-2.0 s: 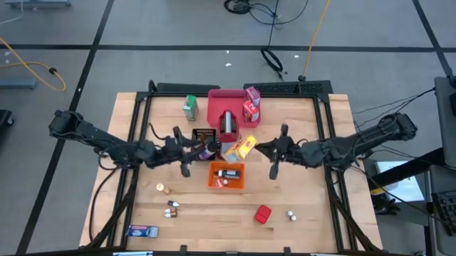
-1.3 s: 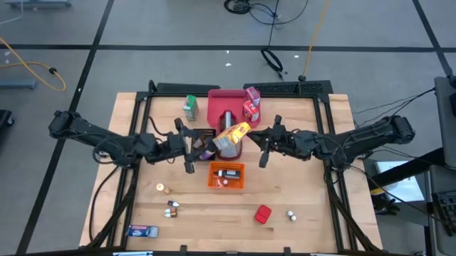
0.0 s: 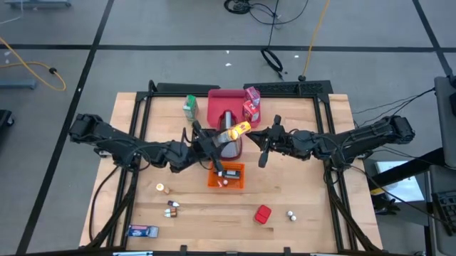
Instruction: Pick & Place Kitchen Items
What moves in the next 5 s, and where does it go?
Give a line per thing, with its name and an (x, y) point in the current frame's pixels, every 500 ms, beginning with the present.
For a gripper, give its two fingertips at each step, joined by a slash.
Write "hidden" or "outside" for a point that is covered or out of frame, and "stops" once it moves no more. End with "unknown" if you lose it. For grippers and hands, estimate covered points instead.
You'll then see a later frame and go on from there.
yellow carton: (232, 134) (224, 119) (218, 104) (215, 89) (213, 89) (219, 95) (223, 98) (225, 100) (225, 102) (225, 104) (225, 106)
robot's left gripper: (227, 129)/(231, 137) (224, 126)/(227, 131) (210, 105)/(214, 109) (210, 89)/(214, 92) (209, 89)/(211, 92) (216, 93)/(219, 95) (221, 99)/(223, 101) (222, 100)/(224, 103) (223, 102)/(225, 104) (221, 100)/(226, 106) (220, 96)/(225, 103)
robot's right gripper: (246, 133)/(246, 133) (246, 134)/(246, 134) (248, 139)/(248, 137) (248, 147)/(249, 146) (248, 151)/(249, 150) stops

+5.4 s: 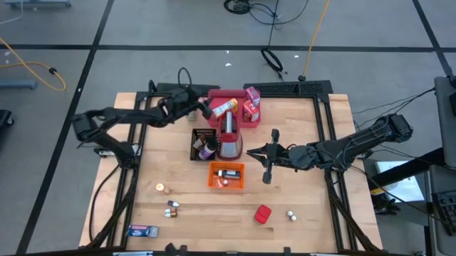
green carton: (190, 107) (190, 107) (190, 107) (190, 107) (190, 107) (191, 107) (193, 102) (199, 96) (207, 91) (216, 94) (222, 98)
robot's left gripper: (206, 90)/(213, 96) (184, 95)/(192, 99) (184, 100)/(192, 103) (185, 105)/(194, 110) (183, 103)/(194, 108) (187, 105)/(190, 106) (190, 103)/(190, 104) (196, 86)/(197, 86) (204, 88)/(204, 89) (213, 92)/(214, 92) (222, 99)/(222, 99)

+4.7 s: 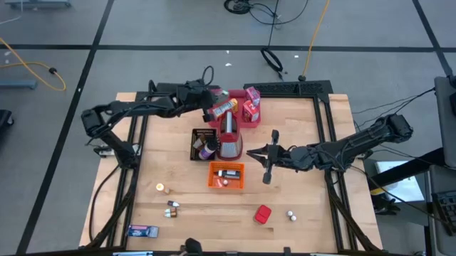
robot's left gripper: (218, 97)/(218, 98) (220, 97)/(220, 97) (220, 97)/(221, 99) (218, 92)/(220, 99) (211, 83)/(215, 91) (188, 107)/(192, 114) (167, 135)/(171, 142) (160, 160)/(162, 169) (160, 179)/(161, 188) (161, 183)/(162, 192) (162, 185)/(162, 190)

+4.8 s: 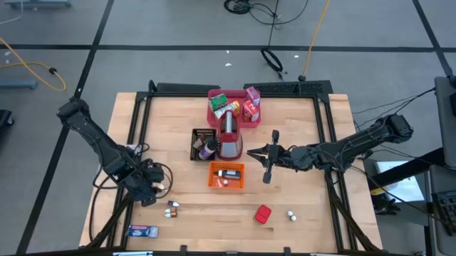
small cream and orange bottle: (161, 187) (160, 185) (176, 176) (193, 168) (207, 167) (211, 166) stops
robot's left gripper: (162, 183)/(162, 192) (162, 185)/(163, 189) (171, 179)/(171, 183) (191, 165)/(191, 170) (206, 163)/(206, 168) (209, 161)/(210, 166) (212, 161)/(212, 166) (212, 158)/(212, 166) (207, 153)/(208, 165) (187, 167)/(186, 179) (175, 187)/(174, 200)

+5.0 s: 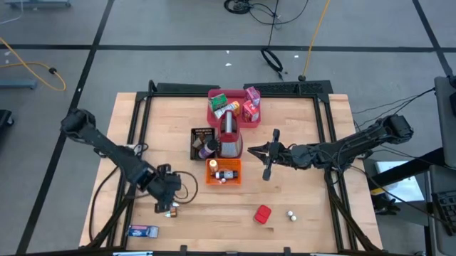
small purple bottle with white cap: (173, 204) (173, 204) (173, 204) (179, 202) (185, 201) (187, 204) (188, 207) (189, 208) (189, 208) (189, 207) hidden
robot's left gripper: (175, 187)/(174, 200) (169, 193)/(170, 205) (169, 192)/(170, 204) (171, 194)/(171, 198) (176, 192)/(176, 193) (180, 194)/(180, 197) (180, 192)/(183, 200) (186, 203)/(188, 211) stops

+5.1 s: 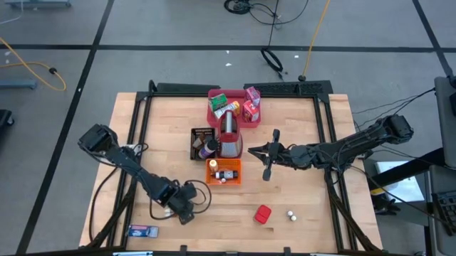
robot's left gripper: (186, 199)/(189, 206) (190, 202)/(190, 204) (209, 187)/(210, 189) (225, 163)/(226, 166) (226, 160)/(228, 164) (225, 164)/(227, 171) (207, 192)/(207, 200) (181, 204)/(183, 212) (170, 213)/(172, 220) (169, 210)/(171, 218) (171, 212)/(172, 216)

